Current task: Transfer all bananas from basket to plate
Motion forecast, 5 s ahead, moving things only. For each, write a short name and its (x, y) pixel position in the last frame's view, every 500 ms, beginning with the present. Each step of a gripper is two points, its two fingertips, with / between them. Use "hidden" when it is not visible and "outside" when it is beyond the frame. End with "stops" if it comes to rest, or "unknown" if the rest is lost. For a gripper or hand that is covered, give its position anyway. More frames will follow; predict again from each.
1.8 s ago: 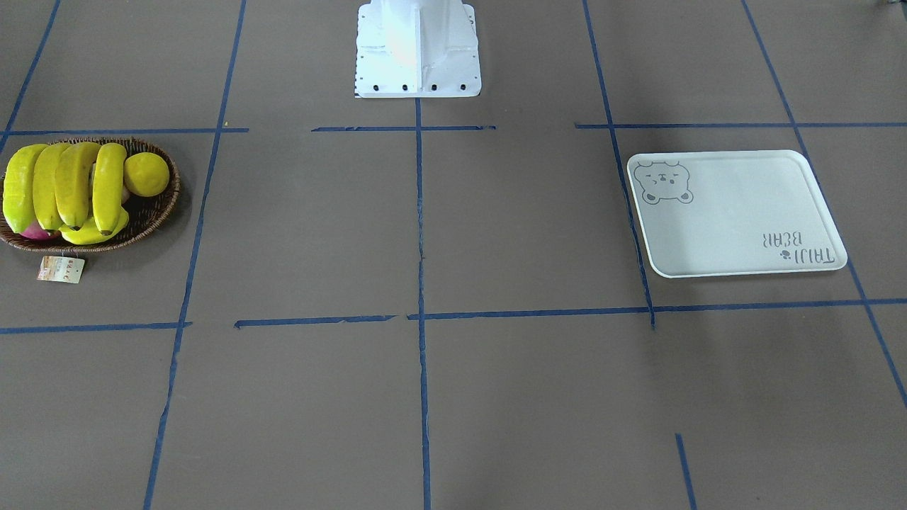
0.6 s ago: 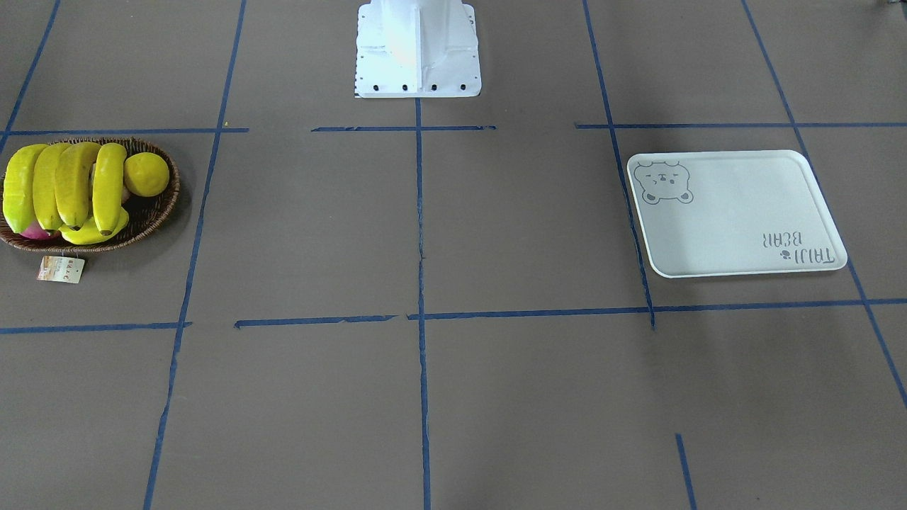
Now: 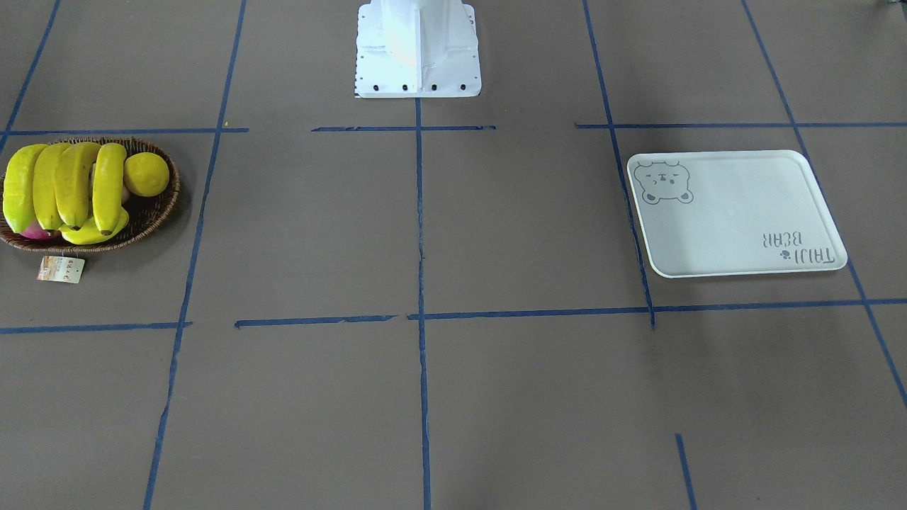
robot's right gripper: outside outside outside outside outside (23, 161)/outside (27, 156)/outside (36, 155)/outside (35, 158)/outside (35, 160)/outside (43, 160)/(6, 166)

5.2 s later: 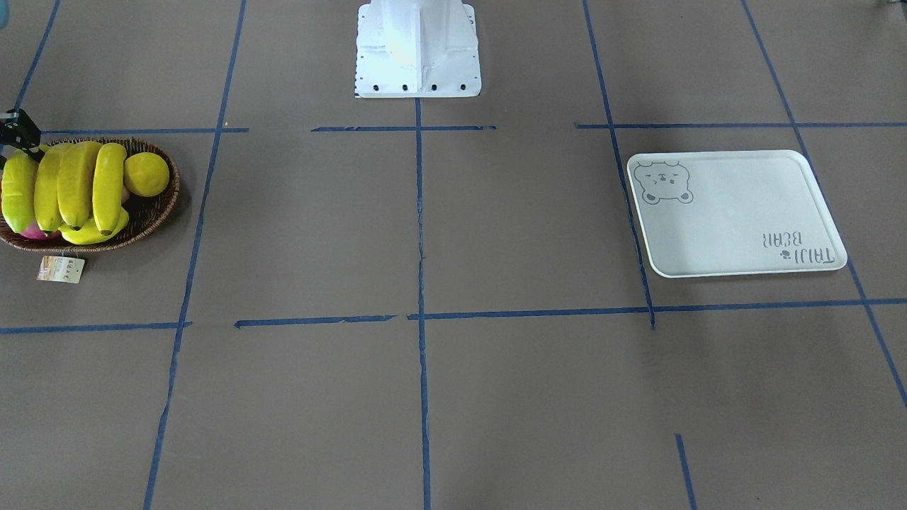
yellow banana: (20, 188) (16, 181) (13, 176) hidden hidden hidden (340, 160) (389, 137) (430, 119) (436, 118) (440, 115)
robot's left gripper: outside outside outside outside outside outside/(885, 215) (783, 243)/(750, 241) (615, 215)/(585, 212) (517, 163)/(481, 154) (468, 134)/(429, 119) (448, 125)/(411, 109)
robot's right gripper: (43, 161)/(9, 167) (39, 162)/(18, 166) (20, 143)/outside outside outside (196, 163)/(174, 172) (368, 123)/(348, 132) (423, 94)/(405, 105) (442, 88)/(423, 99) (447, 85)/(428, 97) (450, 81)/(432, 93)

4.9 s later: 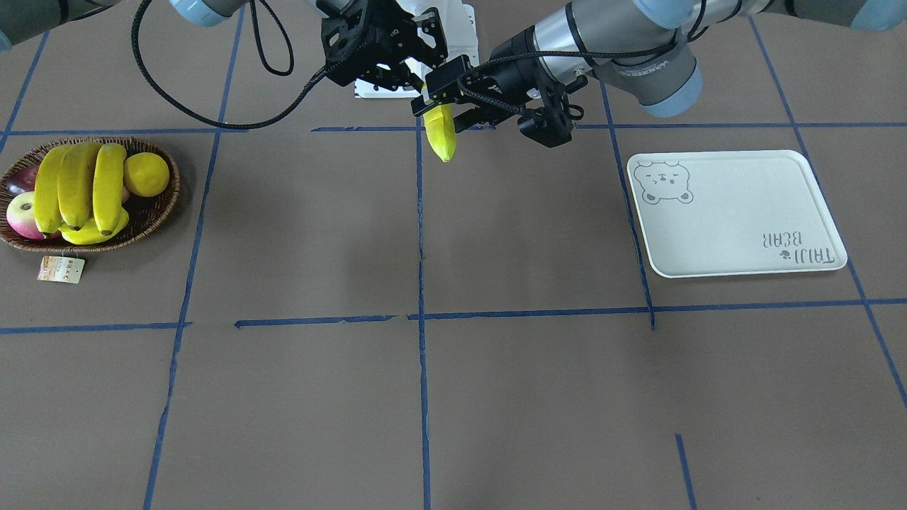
yellow banana: (441, 118) (439, 107) (440, 103) (489, 129) (552, 165) (635, 190) (760, 187) (781, 196) (792, 203) (788, 209) (787, 211)
robot's left gripper: (452, 127)/(414, 111) (438, 121)/(412, 109) (435, 119)/(419, 112) (441, 123)/(426, 116) (502, 173)/(489, 170) (651, 217)/(639, 217) (759, 205)/(746, 208) (787, 216)/(773, 220) (793, 219)/(780, 223) (801, 209)/(764, 216) (800, 200)/(763, 204)
robot's right gripper: (450, 82)/(431, 94) (452, 79)/(433, 90) (464, 65)/(435, 83) (463, 48)/(416, 81) (421, 50)/(374, 83) (349, 109)/(301, 130) (317, 137)/(269, 152) (315, 141)/(267, 156) (315, 142)/(267, 157) (302, 147)/(254, 160) (231, 158)/(181, 166)

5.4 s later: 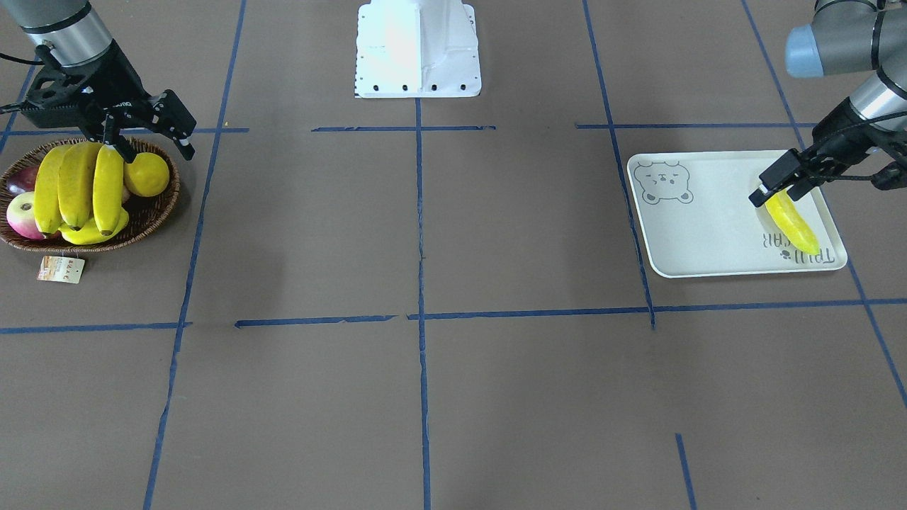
yellow banana: (108, 186) (108, 186) (108, 186) (108, 186) (108, 186) (108, 186) (108, 186) (105, 184) (102, 182) (119, 174) (175, 156)
robot's left gripper: (788, 199)/(753, 204) (777, 196)/(743, 202) (743, 198)/(709, 204) (739, 198)/(705, 204) (739, 198)/(705, 204) (738, 198)/(704, 204) (738, 198)/(704, 204) (738, 198)/(705, 204) (738, 198)/(704, 204) (734, 199)/(700, 205) (691, 203)/(657, 209)
robot's right gripper: (190, 157)/(136, 160) (172, 154)/(109, 152) (163, 166)/(104, 164) (153, 168)/(108, 167) (141, 165)/(99, 162) (136, 165)/(95, 162) (131, 167)/(94, 165) (119, 170)/(94, 167) (112, 165)/(87, 162) (136, 149)/(112, 149) (186, 125)/(163, 129)

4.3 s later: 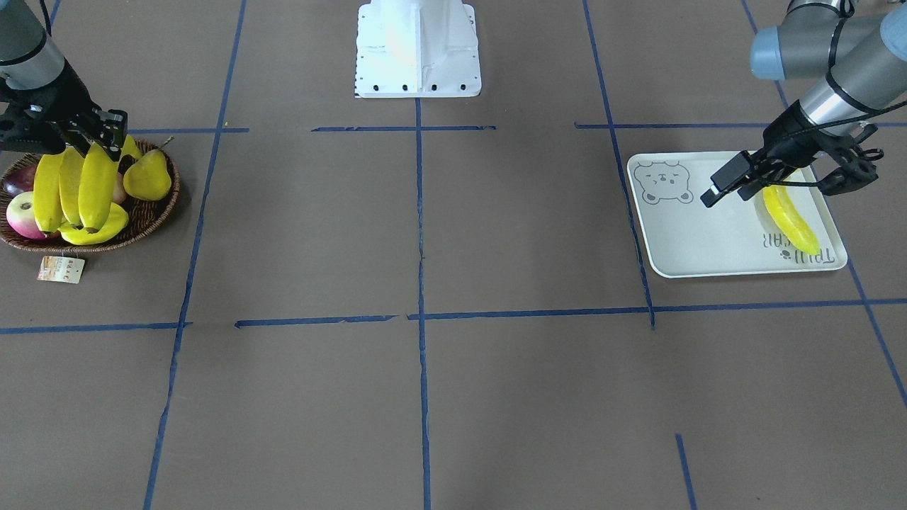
yellow banana: (99, 180) (156, 162) (215, 148) (278, 140) (342, 133) (369, 126) (388, 119) (395, 115) (395, 115) (480, 137) (574, 162)
robot's left gripper: (738, 198)/(704, 204) (708, 201)/(674, 207) (625, 200)/(589, 203) (504, 170)/(465, 168) (443, 142)/(401, 134) (423, 133)/(380, 124) (404, 126)/(362, 116) (394, 128)/(369, 122) (391, 128)/(373, 124) (416, 151)/(399, 150) (538, 204)/(524, 208)
robot's right gripper: (119, 157)/(94, 155) (170, 134)/(147, 137) (233, 112)/(210, 120) (299, 114)/(280, 127) (349, 103)/(331, 117) (386, 85)/(368, 100) (396, 80)/(379, 96) (395, 80)/(377, 96) (400, 67)/(362, 100) (391, 46)/(349, 85) (348, 54)/(306, 90)

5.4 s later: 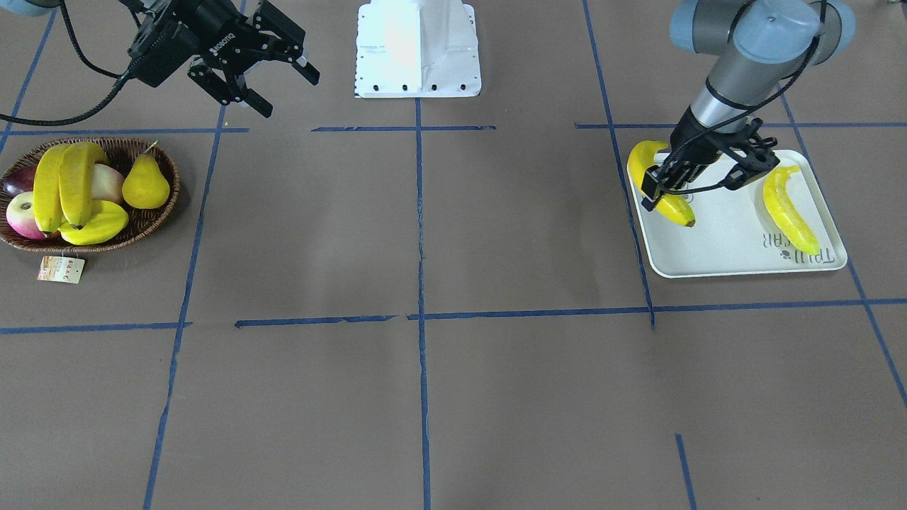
yellow banana: (658, 184) (694, 190) (731, 195) (751, 203) (755, 212) stops
robot's left gripper: (660, 201)/(646, 207) (712, 197)/(697, 204) (743, 210)/(728, 218) (756, 215)/(741, 223) (770, 212)/(735, 226) (759, 210)/(716, 222) (703, 207)/(663, 218) (648, 199)/(609, 210) (634, 199)/(594, 209) stops
robot's right gripper: (317, 83)/(273, 113) (307, 97)/(263, 125) (306, 98)/(262, 126) (307, 98)/(263, 125) (307, 99)/(263, 126) (264, 122)/(219, 143) (137, 158)/(85, 168) (84, 152)/(26, 161) (102, 157)/(47, 164) (103, 158)/(55, 163) (103, 157)/(57, 162)

